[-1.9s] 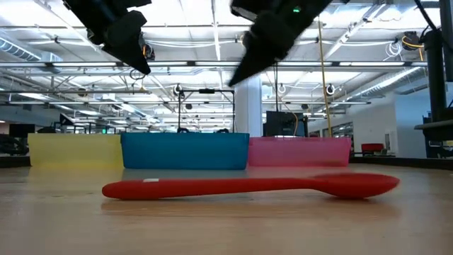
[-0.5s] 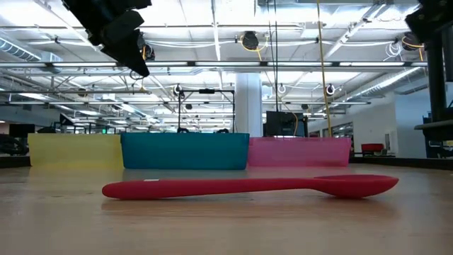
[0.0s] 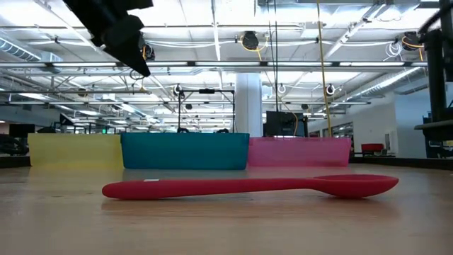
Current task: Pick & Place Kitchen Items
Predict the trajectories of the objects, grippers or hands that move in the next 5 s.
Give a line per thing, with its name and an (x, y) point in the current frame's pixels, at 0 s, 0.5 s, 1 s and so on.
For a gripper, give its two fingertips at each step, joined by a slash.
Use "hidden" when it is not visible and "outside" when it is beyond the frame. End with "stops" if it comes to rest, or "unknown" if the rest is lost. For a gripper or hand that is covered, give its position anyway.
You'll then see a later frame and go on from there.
knife with wooden handle: hidden hidden hidden (317, 69) (242, 57) (203, 84) (210, 135) hidden hidden hidden hidden
robot's left gripper: (148, 73)/(149, 74) (149, 75)/(151, 76) (149, 75)/(151, 76) (155, 68)/(158, 68) (161, 54)/(164, 52) (165, 69)/(168, 67) (163, 64)/(165, 63) (163, 65)/(165, 63) (163, 65)/(165, 63) (163, 65)/(165, 64) (169, 70)/(171, 70)
robot's right gripper: outside outside outside (312, 54)/(310, 55) (241, 47)/(242, 47) (205, 87)/(205, 86) (214, 140)/(215, 139) (209, 136)/(212, 133) (198, 99)/(201, 96) (256, 76)/(248, 82) (277, 100)/(254, 122)

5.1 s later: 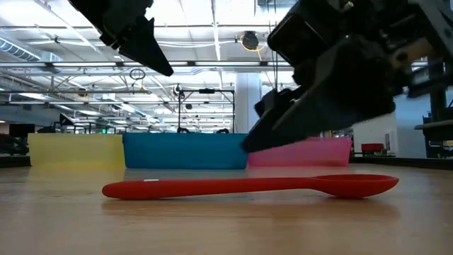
red silicone spoon: (252, 186) (246, 184) (240, 182) (236, 178) (242, 181) (240, 184) (238, 187) (255, 177) (286, 129) (305, 105) (306, 128)
robot's right gripper: (265, 108)/(242, 129) (280, 157)/(254, 168) (274, 171)/(262, 173) (269, 141)/(269, 141) (244, 123)/(227, 131) (225, 162)/(207, 169) (252, 202)/(234, 197) (246, 192)/(241, 191) (275, 117)/(272, 116) (290, 106)/(290, 105) (308, 130)/(308, 129)

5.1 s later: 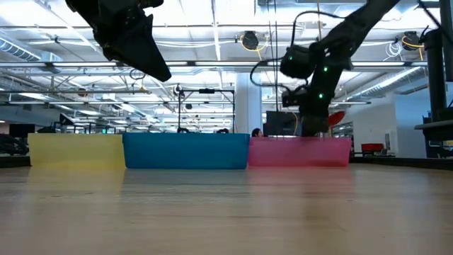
red silicone spoon: (306, 133) (291, 145) (296, 155) (299, 161) stops
robot's left gripper: (167, 78)/(169, 77) (167, 79)/(168, 78) (165, 79)/(167, 78) (167, 78)/(169, 78) (152, 62)/(153, 61) (117, 32)/(119, 30) (107, 49)/(106, 47) (107, 41)/(104, 38) (106, 45)/(104, 43) (113, 63)/(111, 60) (115, 66)/(113, 64)
robot's right gripper: (306, 138)/(306, 137) (276, 147)/(277, 145) (273, 148)/(275, 145) (259, 98)/(260, 96) (270, 29)/(271, 34) (314, 24)/(311, 30) (335, 29)/(331, 36) (354, 25)/(349, 32) (364, 39)/(360, 46) (361, 48)/(357, 54) (355, 60)/(351, 65)

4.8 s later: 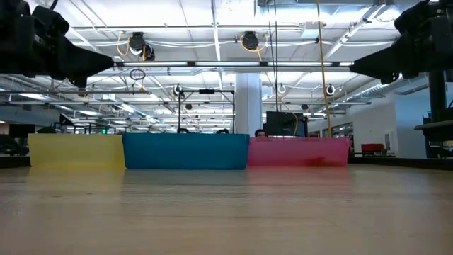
robot's right gripper: (357, 55)/(354, 61) (359, 59)/(353, 65) (359, 66)/(353, 71) stops

